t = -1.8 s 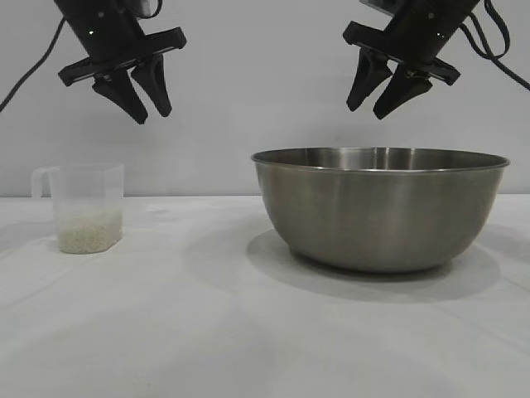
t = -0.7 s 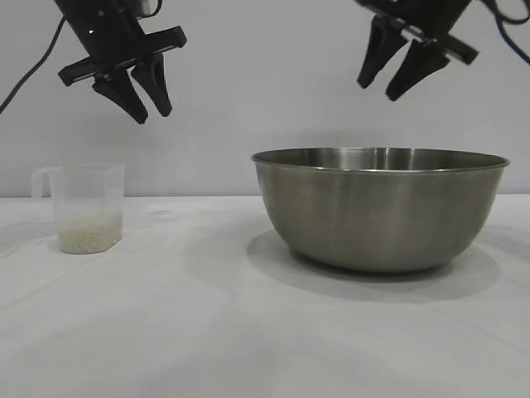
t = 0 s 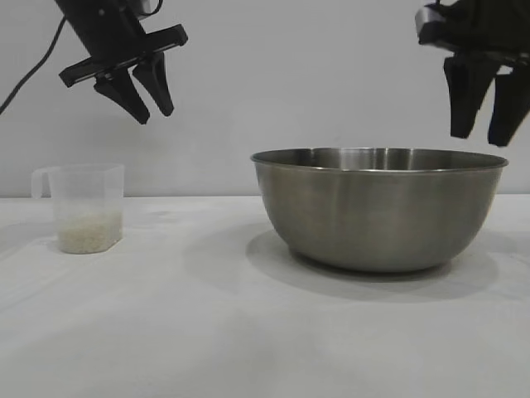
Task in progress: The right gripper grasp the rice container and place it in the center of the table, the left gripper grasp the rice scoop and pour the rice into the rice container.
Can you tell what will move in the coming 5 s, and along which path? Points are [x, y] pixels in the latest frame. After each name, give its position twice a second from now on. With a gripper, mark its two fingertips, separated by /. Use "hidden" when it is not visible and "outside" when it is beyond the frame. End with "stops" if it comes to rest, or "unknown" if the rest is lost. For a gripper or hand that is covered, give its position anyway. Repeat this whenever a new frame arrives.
stainless steel bowl: [380, 207] [369, 207] [339, 211] [310, 214] [287, 216] stops
left gripper: [145, 122]/[169, 114] [146, 123]/[170, 114] [146, 119]/[170, 111] [146, 115]/[170, 107] [146, 111]/[170, 103] [146, 105]/[170, 96] [146, 98]/[170, 90] [144, 90]/[168, 82] [141, 72]/[166, 64] [117, 37]/[144, 31] [26, 57]/[58, 59]
right gripper: [460, 136]/[498, 144] [470, 179]/[482, 178] [448, 144]/[469, 144] [426, 108]/[455, 111] [409, 81]/[445, 85] outside outside outside outside outside outside

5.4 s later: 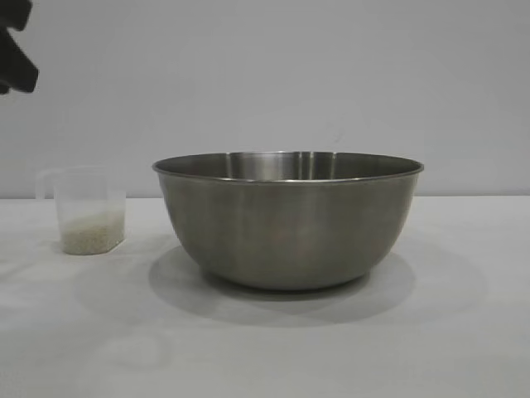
clear plastic rice scoop: [86, 208] [86, 208] [86, 208] [87, 208] [90, 208] [93, 208] [97, 206] [104, 199] [144, 117] [188, 77] [227, 72]
left gripper: [4, 92]/[31, 90] [9, 140]/[32, 128] [13, 187]/[32, 167] [20, 224]/[35, 197] [38, 217]/[51, 195] [56, 210]/[66, 193] [65, 199]/[75, 184] [72, 183]/[83, 170] [118, 93]/[127, 83] [183, 38]/[192, 28] [248, 25]/[255, 15]

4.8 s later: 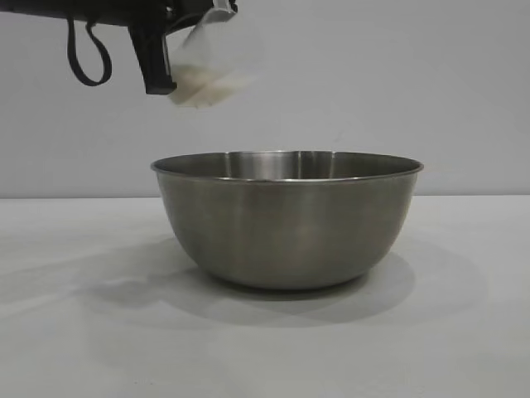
clear plastic rice scoop: [215, 63] [239, 82] [242, 94] [226, 86] [201, 66] [175, 45] [106, 121] [67, 191] [77, 219] [83, 216] [83, 216]
left gripper: [224, 16]/[234, 7] [275, 36]/[279, 24] [285, 54]/[289, 43] [258, 53]/[262, 42] [213, 40]/[216, 29] [168, 27]/[170, 15] [92, 106]/[96, 90] [51, 176]/[56, 158] [47, 196]/[51, 178] [14, 216]/[11, 184] outside

